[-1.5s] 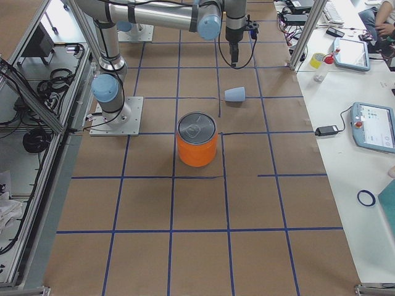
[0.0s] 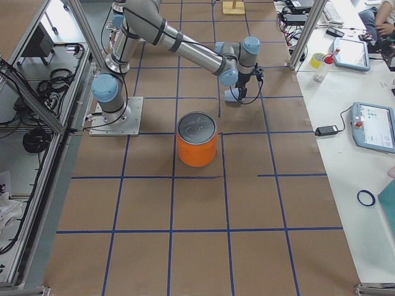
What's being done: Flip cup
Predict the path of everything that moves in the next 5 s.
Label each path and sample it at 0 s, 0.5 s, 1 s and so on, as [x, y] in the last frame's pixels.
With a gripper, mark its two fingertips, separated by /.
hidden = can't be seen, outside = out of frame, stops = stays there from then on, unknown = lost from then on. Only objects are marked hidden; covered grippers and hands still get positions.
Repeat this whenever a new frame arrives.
light blue cup: [235, 94] [235, 95] [235, 94] [235, 93] [235, 91] [229, 81] [223, 70] [217, 59] stops
robot's right gripper: [237, 89]/[240, 101] [239, 91]/[241, 102] [238, 94]/[240, 102] [238, 97]/[239, 101] [240, 93]/[241, 97] [237, 81]/[239, 84] [229, 64]/[233, 67] [217, 58]/[222, 59] [214, 60]/[218, 61] [213, 59]/[218, 60] [212, 58]/[217, 58]

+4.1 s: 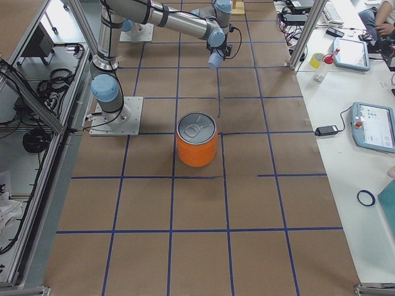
robot's right gripper: [213, 60]/[218, 61] [213, 59]/[218, 60] [213, 58]/[218, 58] [213, 58]/[218, 58] [213, 60]/[217, 59] [212, 62]/[216, 62] [209, 56]/[217, 55] [207, 53]/[219, 52] [210, 51]/[224, 50] [212, 48]/[227, 48] [213, 43]/[229, 46]

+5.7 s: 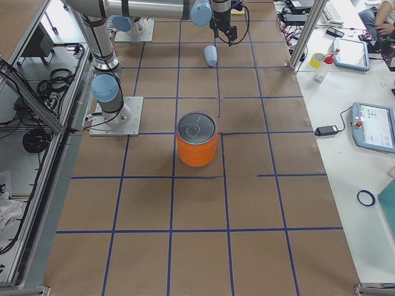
robot's left gripper: outside/[217, 4] outside/[216, 8] [216, 9]/[214, 15] [211, 27]/[209, 31] [211, 33]/[210, 36] [211, 43]/[210, 45] [210, 48]/[209, 50] stops
robot's right gripper: [217, 38]/[230, 46] [217, 40]/[226, 50] [214, 35]/[218, 46] [213, 27]/[215, 39] [212, 27]/[214, 39] [212, 27]/[214, 39] stops

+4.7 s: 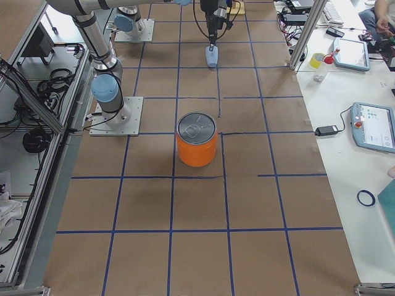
light blue cup: [212, 56] [215, 49] [219, 41] [225, 31] [231, 21] [236, 14] [235, 19] [235, 23] stops
robot's left gripper: [211, 51]/[211, 51] [213, 48]/[214, 48] [219, 34]/[219, 34] [224, 12]/[224, 13] [228, 8]/[228, 8] [234, 14]/[233, 15] [234, 20]/[234, 20] [233, 23]/[233, 24] [233, 24]/[232, 25] [236, 10]/[235, 17] outside/[229, 1]

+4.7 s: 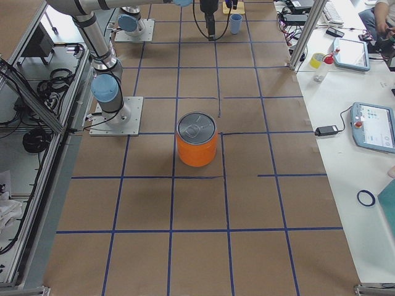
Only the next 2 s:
robot's left gripper: [235, 1]/[233, 9] outside outside stops
robot's right gripper: [209, 30]/[211, 41] [208, 29]/[211, 41] [211, 28]/[213, 40] [215, 27]/[218, 38] [217, 27]/[219, 39]

